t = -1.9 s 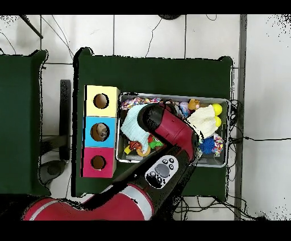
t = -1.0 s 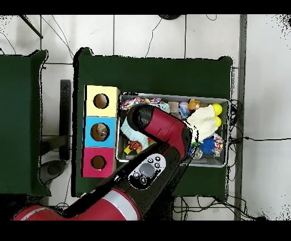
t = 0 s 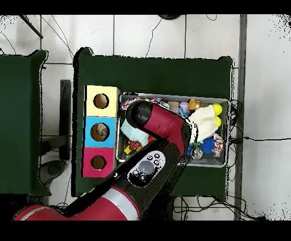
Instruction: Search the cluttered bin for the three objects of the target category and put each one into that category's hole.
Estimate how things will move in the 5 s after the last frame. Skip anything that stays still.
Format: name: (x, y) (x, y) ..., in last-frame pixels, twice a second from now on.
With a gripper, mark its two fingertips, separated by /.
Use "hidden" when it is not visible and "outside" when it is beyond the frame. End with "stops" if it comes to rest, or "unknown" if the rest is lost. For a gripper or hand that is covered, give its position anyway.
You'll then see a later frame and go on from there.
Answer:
gripper: (169, 114)/(174, 121) (170, 112)/(175, 120) (171, 108)/(175, 115) (172, 110)/(176, 117) (172, 110)/(176, 117) (172, 110)/(176, 117) (172, 110)/(176, 117) (171, 109)/(176, 116) (170, 110)/(175, 117) (174, 107)/(179, 115) (178, 105)/(183, 112)

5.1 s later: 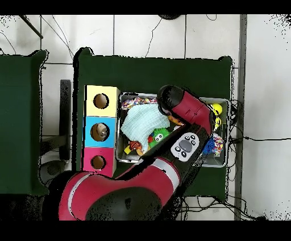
gripper: (180, 104)/(184, 111) (180, 103)/(185, 110) (180, 103)/(184, 110) (182, 106)/(187, 113) (184, 108)/(189, 115) (184, 112)/(188, 119) (187, 117)/(187, 117) (187, 117)/(187, 118) (185, 115)/(186, 116) (185, 111)/(185, 112) (182, 103)/(182, 103)

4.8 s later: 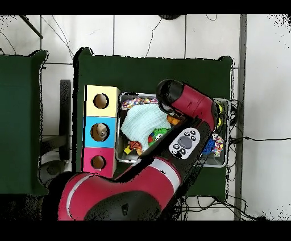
gripper: (184, 106)/(185, 107) (179, 102)/(180, 103) (175, 106)/(176, 107) (168, 107)/(169, 108) (170, 110)/(170, 111) (166, 118)/(167, 119) (159, 119)/(160, 119) (156, 113)/(157, 114) (149, 112)/(150, 112) (141, 106)/(142, 106) (139, 101)/(140, 101)

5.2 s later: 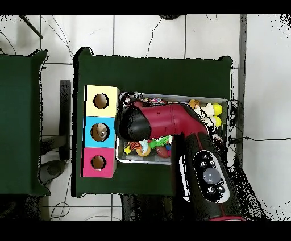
gripper: (138, 99)/(139, 99) (131, 98)/(132, 98) (122, 105)/(123, 105) (119, 106)/(120, 107) (116, 110)/(117, 110) (109, 116)/(110, 116) (104, 117)/(105, 117) (103, 117)/(105, 117) (103, 117)/(105, 117) (105, 120)/(106, 120) (106, 129)/(107, 129)

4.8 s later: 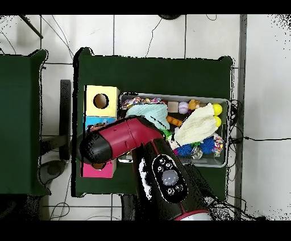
gripper: (106, 127)/(107, 127) (106, 133)/(107, 132) (104, 136)/(105, 136) (103, 137)/(104, 137) (101, 137)/(103, 137) (100, 137)/(101, 136) (98, 135)/(99, 135) (98, 132)/(99, 132) (99, 131)/(100, 131) (104, 131)/(105, 131) (105, 131)/(107, 131)

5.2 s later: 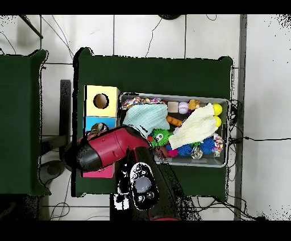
gripper: (105, 131)/(107, 131) (105, 131)/(107, 131) (104, 131)/(114, 131) (106, 133)/(116, 133) (111, 131)/(120, 131) (118, 126)/(127, 127) (124, 127)/(133, 128) (133, 132)/(142, 134) (144, 136)/(152, 139) (144, 138)/(152, 142) (143, 140)/(151, 144)

